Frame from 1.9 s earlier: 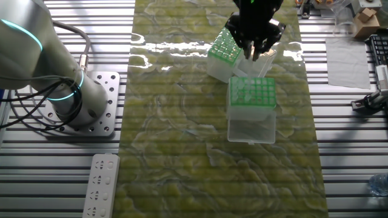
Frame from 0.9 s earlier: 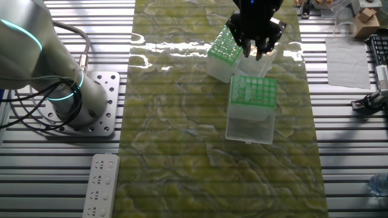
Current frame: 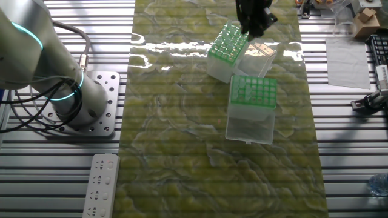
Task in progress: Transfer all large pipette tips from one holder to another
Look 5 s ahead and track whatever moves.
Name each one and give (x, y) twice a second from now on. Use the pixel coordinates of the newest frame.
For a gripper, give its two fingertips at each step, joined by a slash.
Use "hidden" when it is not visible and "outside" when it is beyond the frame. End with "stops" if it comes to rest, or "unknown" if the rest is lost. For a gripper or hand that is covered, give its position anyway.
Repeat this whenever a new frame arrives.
large clear pipette tip: (230, 47) (230, 47) (230, 47) (230, 47) (230, 47) (230, 47) (230, 47) (230, 43) (234, 30) (238, 20) (239, 17)
gripper: (244, 33)/(248, 38) (239, 26)/(240, 31) (236, 22)/(236, 28) (237, 25)/(237, 31) (235, 26)/(235, 32) (233, 28)/(234, 34) (233, 29)/(234, 32) (234, 25)/(235, 27) (241, 14)/(241, 16) (248, 2)/(249, 4) outside

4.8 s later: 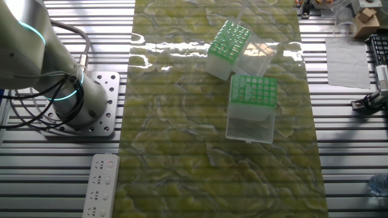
large clear pipette tip: (239, 17) (239, 17) (242, 20) (249, 29) (255, 37) (256, 42) (253, 45) (250, 48) (250, 49) (248, 51) (247, 53)
gripper: outside outside outside/(250, 1) (252, 14)/(254, 16) (259, 27)/(262, 29) (259, 33)/(262, 34) (256, 36)/(259, 38) (253, 37)/(256, 38) (252, 37)/(255, 39) (251, 40)/(253, 41) (249, 42)/(251, 44)

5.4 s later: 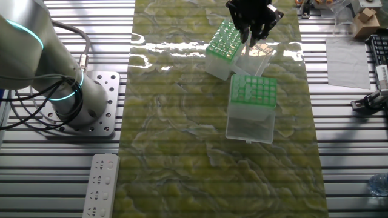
large clear pipette tip: (247, 55) (244, 72) (242, 88) (241, 94) stops
gripper: (246, 43)/(252, 46) (246, 42)/(253, 46) (248, 36)/(253, 40) (245, 25)/(247, 30) (236, 17)/(237, 22) (234, 16)/(234, 22) (233, 16)/(233, 22) (233, 17)/(234, 23) (232, 14)/(234, 25) (231, 14)/(232, 25) (228, 15)/(228, 26)

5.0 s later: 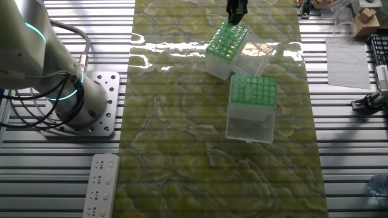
large clear pipette tip: (225, 36) (225, 36) (225, 36) (225, 36) (225, 36) (226, 33) (230, 23) (233, 13) (234, 12) (240, 15) (247, 21)
gripper: (229, 15)/(230, 26) (227, 18)/(227, 24) (226, 19)/(227, 24) (227, 19)/(227, 25) (227, 20)/(227, 25) (228, 18)/(229, 21) (236, 6)/(237, 9) outside outside outside (252, 5)/(254, 7)

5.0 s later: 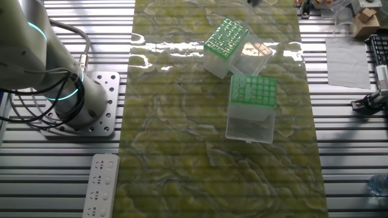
large clear pipette tip: (247, 21) (252, 28) (255, 36) (258, 41) (257, 41) (255, 42) (253, 45) (252, 47) (251, 49) (250, 53) (250, 55)
gripper: (252, 7)/(255, 9) (255, 18)/(258, 19) (257, 25)/(260, 26) (259, 29)/(262, 30) (257, 30)/(261, 30) (256, 31)/(260, 31) (253, 34)/(257, 35) (251, 37)/(255, 37) (251, 40)/(254, 41) (249, 45)/(253, 45) (250, 47)/(253, 48)

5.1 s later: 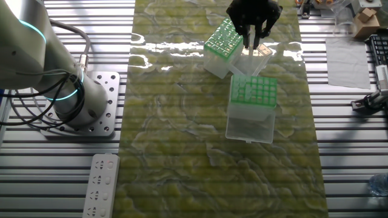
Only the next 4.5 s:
large clear pipette tip: (250, 56) (248, 88) (247, 94) stops
gripper: (250, 48)/(254, 48) (245, 46)/(259, 48) (240, 40)/(253, 46) (231, 27)/(238, 37) (223, 24)/(227, 35) (221, 29)/(225, 40) (222, 34)/(228, 44) (223, 37)/(229, 47) (225, 41)/(228, 46) (223, 37)/(229, 48)

